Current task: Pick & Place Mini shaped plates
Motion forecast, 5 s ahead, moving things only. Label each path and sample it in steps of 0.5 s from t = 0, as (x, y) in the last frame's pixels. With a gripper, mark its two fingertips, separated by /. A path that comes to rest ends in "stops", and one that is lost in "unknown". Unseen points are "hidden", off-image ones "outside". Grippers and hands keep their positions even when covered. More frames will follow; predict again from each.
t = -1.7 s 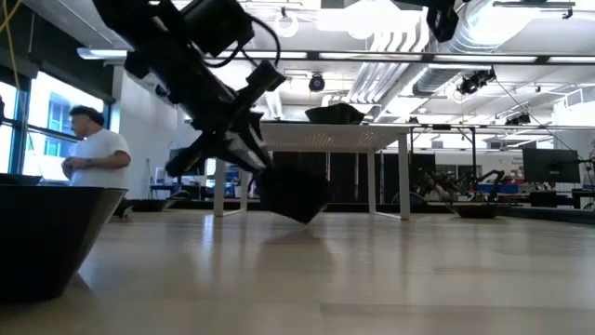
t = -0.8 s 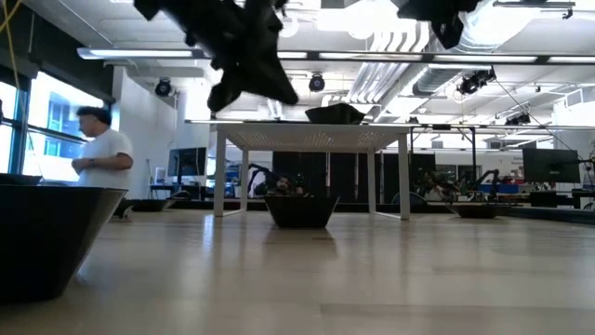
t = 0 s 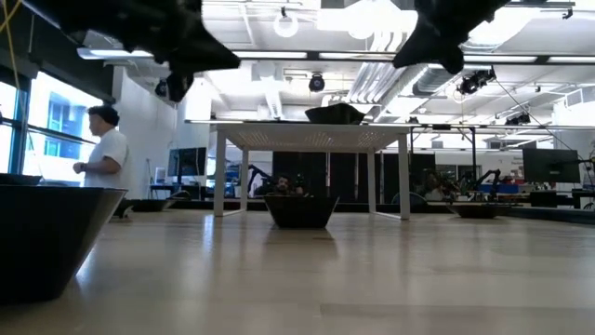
black faceted mini bowl: (301, 211) (301, 211) (301, 211) (301, 211) (301, 211) (303, 211) (306, 211) (308, 211) (308, 211) (313, 171) (322, 104)
robot's left gripper: (240, 62)/(240, 62) (221, 53)/(221, 53) (212, 43)/(212, 43) (202, 64)/(202, 64) (194, 50)/(194, 49) (183, 57)/(183, 57) (183, 62)/(183, 62) stops
robot's right gripper: (393, 66)/(393, 67) (387, 69)/(389, 72) (378, 136)/(389, 146) (344, 178)/(362, 190) (330, 182)/(343, 191) (325, 205)/(336, 211) (329, 203)/(332, 205) (327, 186)/(328, 187) (333, 192)/(340, 196) (333, 213)/(339, 217) (326, 193)/(327, 194)

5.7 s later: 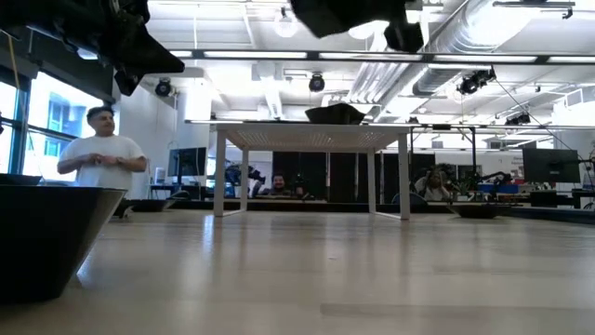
black faceted mini bowl: (335, 9) (334, 52) (334, 94) (334, 107) (334, 112) stops
robot's left gripper: (184, 68)/(184, 68) (185, 72)/(185, 72) (189, 85)/(189, 85) (191, 86)/(191, 86) (187, 92)/(187, 92) (164, 126)/(164, 126) (160, 130)/(160, 129) (120, 147)/(125, 145) (127, 162)/(129, 161) (119, 196)/(128, 191) (111, 210)/(120, 206)
robot's right gripper: (344, 30)/(344, 31) (350, 74)/(350, 74) (348, 109)/(348, 109) (345, 108)/(347, 110) (348, 81)/(349, 82) (373, 50)/(373, 50) (399, 46)/(399, 46) stops

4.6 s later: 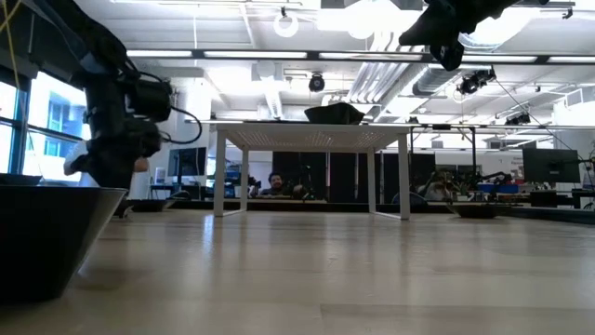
small black rectangular dish: (111, 209) (113, 208) (126, 203) (129, 205) (131, 207) (133, 208) (139, 163) (224, 91) (251, 70) (269, 55) (274, 49)
robot's left gripper: (117, 200)/(126, 195) (113, 211)/(120, 208) (117, 209)/(120, 207) (116, 209)/(125, 203) (114, 215)/(121, 208) (115, 209)/(116, 208) (122, 166)/(122, 166) (213, 100)/(213, 100) (253, 71)/(253, 71) (261, 60)/(261, 60) (262, 58)/(262, 58)
robot's right gripper: (400, 43)/(400, 43) (399, 44)/(399, 44) (399, 43)/(399, 44) (399, 43)/(399, 44) (398, 43)/(398, 44) (396, 41)/(396, 41) (399, 32)/(399, 32) (352, 20)/(353, 26) (302, 43)/(310, 55) (293, 39)/(297, 48) (289, 34)/(293, 42)

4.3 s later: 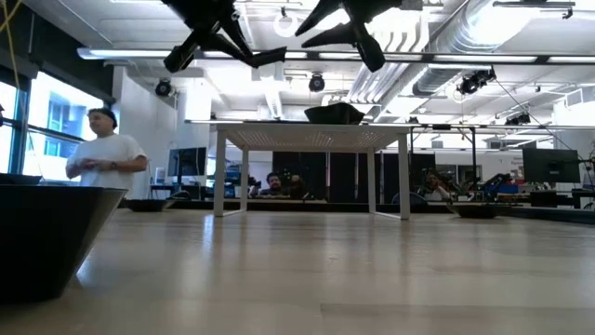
small black rectangular dish: (268, 58) (272, 52) (276, 46) (287, 48) (321, 85) (350, 117) stops
robot's left gripper: (257, 65)/(257, 65) (262, 58)/(262, 58) (267, 53)/(267, 53) (262, 54)/(271, 40) (230, 10)/outside (235, 18)/(235, 17) (235, 17)/(235, 16) (229, 33)/(229, 33) (222, 65)/(222, 65) (229, 66)/(229, 66) (228, 63)/(228, 63)
robot's right gripper: (297, 36)/(302, 46) (289, 34)/(293, 41) (290, 37)/(294, 44) (292, 42)/(293, 43) (323, 66)/(323, 67) (353, 119)/(353, 119) (352, 129)/(353, 130) (353, 116)/(356, 120) (377, 68)/(377, 68) (433, 125)/(433, 125) (440, 176)/(446, 177)

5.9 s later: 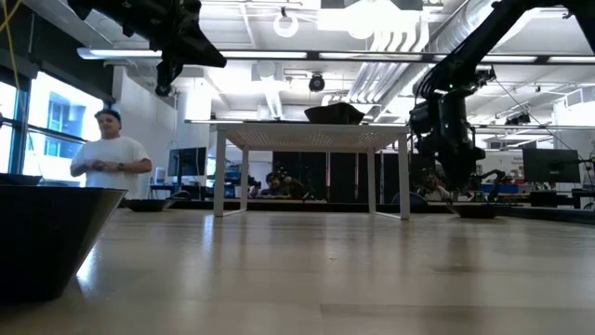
shallow black oval dish: (475, 210) (475, 210) (473, 210) (471, 210) (469, 209) (467, 209) (461, 202) (446, 162) (397, 100) (328, 53) (301, 77)
robot's left gripper: (226, 64)/(226, 64) (226, 64)/(226, 64) (226, 63)/(226, 63) (226, 62)/(226, 62) (226, 62)/(226, 62) (225, 62)/(225, 62) (226, 61)/(226, 61) (226, 61)/(226, 61) (226, 65)/(226, 65) (233, 43)/(233, 43) (228, 34)/(228, 34)
robot's right gripper: (455, 188)/(461, 189) (458, 190)/(464, 191) (467, 206)/(469, 206) (466, 209)/(467, 209) (455, 203)/(455, 201) (453, 211)/(453, 211) (455, 205)/(455, 205) (444, 157)/(444, 157) (431, 99)/(431, 99) (348, 56)/(348, 57) (307, 79)/(307, 80)

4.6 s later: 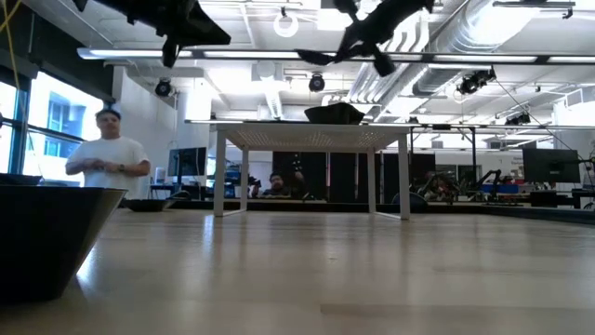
shallow black oval dish: (315, 58) (297, 82) (288, 94) (296, 73) (303, 52) (302, 43) (296, 33) (288, 29) (274, 51) (277, 82) (288, 107)
robot's left gripper: (231, 41)/(231, 41) (228, 34)/(228, 34) (228, 35)/(228, 35) (229, 33)/(230, 30) (248, 35)/(253, 25) (262, 31)/(267, 21) (271, 31)/(274, 24) (270, 30)/(270, 29) (255, 48)/(255, 48) (265, 82)/(265, 82) (281, 103)/(281, 103)
robot's right gripper: (337, 61)/(337, 62) (303, 85)/(304, 86) (310, 100)/(311, 101) (314, 74)/(315, 75) (323, 46)/(324, 47) (318, 30)/(319, 31) (309, 17)/(310, 18) (305, 15)/(310, 19) (315, 4)/(324, 13) (347, 5)/(347, 6) (346, 6)/(346, 7)

